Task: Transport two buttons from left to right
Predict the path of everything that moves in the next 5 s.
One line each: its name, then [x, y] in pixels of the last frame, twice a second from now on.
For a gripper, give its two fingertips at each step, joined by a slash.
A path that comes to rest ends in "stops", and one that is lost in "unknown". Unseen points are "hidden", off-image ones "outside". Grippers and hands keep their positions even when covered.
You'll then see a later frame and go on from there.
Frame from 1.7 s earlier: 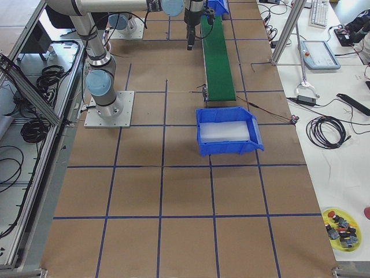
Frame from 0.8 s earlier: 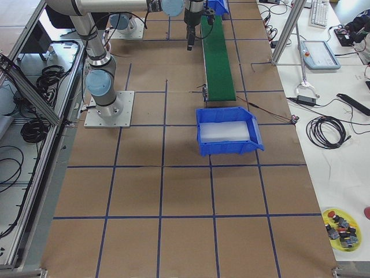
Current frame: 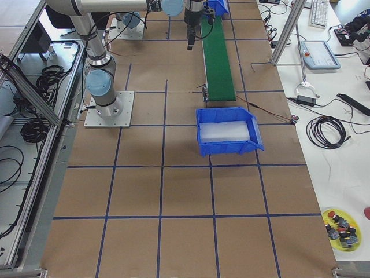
robot's left gripper: outside outside outside outside outside/[195, 5] [194, 3]/[194, 9] [194, 4]/[194, 9] [195, 5]/[195, 8] outside/[198, 0] outside outside

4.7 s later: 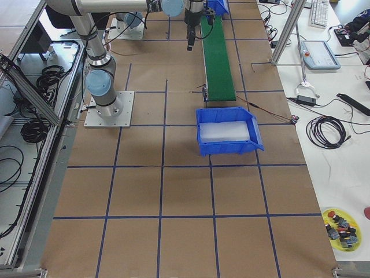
yellow push button: hidden hidden hidden hidden [213, 17] [212, 20] [212, 22] [212, 24] [213, 26] [213, 28] [213, 30]
robot's left gripper: outside outside outside/[209, 1] [211, 11]/[212, 14] [211, 18]/[212, 21] [210, 19]/[210, 22] [211, 13]/[213, 19] outside/[214, 6] outside outside outside

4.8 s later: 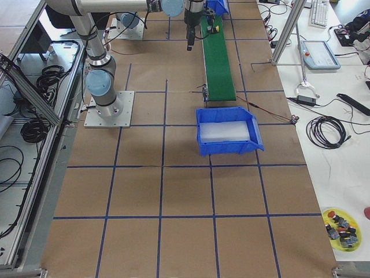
yellow push button: [213, 30] [213, 32] [213, 34] [214, 36] [214, 38] [214, 40] [215, 42] [215, 44] [215, 46] [216, 48] [216, 51]
robot's left gripper: outside outside outside outside [208, 1]/[208, 7] [207, 3]/[208, 9] [208, 4]/[208, 9] [208, 4]/[209, 7] outside/[210, 2] outside outside

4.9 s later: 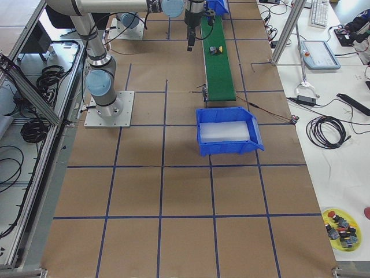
yellow push button: [216, 50] [217, 52] [217, 54] [217, 57] [218, 59] [218, 62] [218, 64] [219, 67] [219, 69] [219, 72] [220, 74]
robot's left gripper: outside outside [211, 0]/[212, 3] [211, 10]/[211, 13] [211, 16]/[211, 19] [212, 15]/[212, 19] [214, 7]/[214, 15] outside/[207, 5] outside/[198, 0] stops
robot's right gripper: [189, 40]/[189, 51] [190, 40]/[191, 51] [196, 39]/[196, 50] [205, 43]/[206, 54] [208, 43]/[209, 54] [208, 44]/[209, 55] [208, 45]/[209, 56] [212, 52]/[213, 63] [222, 58]/[223, 69] [223, 58]/[224, 69] [222, 65]/[223, 76]

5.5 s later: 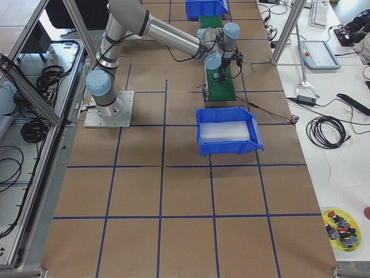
yellow push button: [220, 77] [220, 75] [226, 88] [230, 106] [223, 117] [218, 126] [216, 130] [214, 133] stops
red push button: hidden hidden hidden hidden hidden [214, 40] [215, 42] [215, 44] [215, 46] [216, 47] [216, 49]
robot's right gripper: [219, 74]/[220, 83] [218, 76]/[218, 81] [226, 79]/[227, 84] [228, 108]/[229, 114] [220, 119]/[221, 126] [216, 125]/[217, 132] [214, 130]/[215, 137] [212, 132]/[213, 138] [213, 129]/[214, 138] [218, 115]/[219, 130] [224, 97]/[226, 111]

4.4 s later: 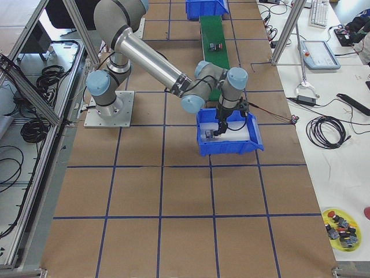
red push button: [216, 47] [216, 49] [216, 51] [217, 53] [217, 55] [218, 57] [218, 59] [218, 61] [218, 63] [219, 66] [219, 68]
robot's right gripper: [217, 119]/[219, 134] [222, 101]/[225, 115] [226, 82]/[229, 95] [224, 57]/[226, 68] [222, 50]/[222, 60] [221, 50]/[221, 61] [220, 51]/[221, 61] [220, 52]/[221, 62] [215, 57]/[215, 68] [215, 60]/[216, 72] [219, 64]/[220, 76]

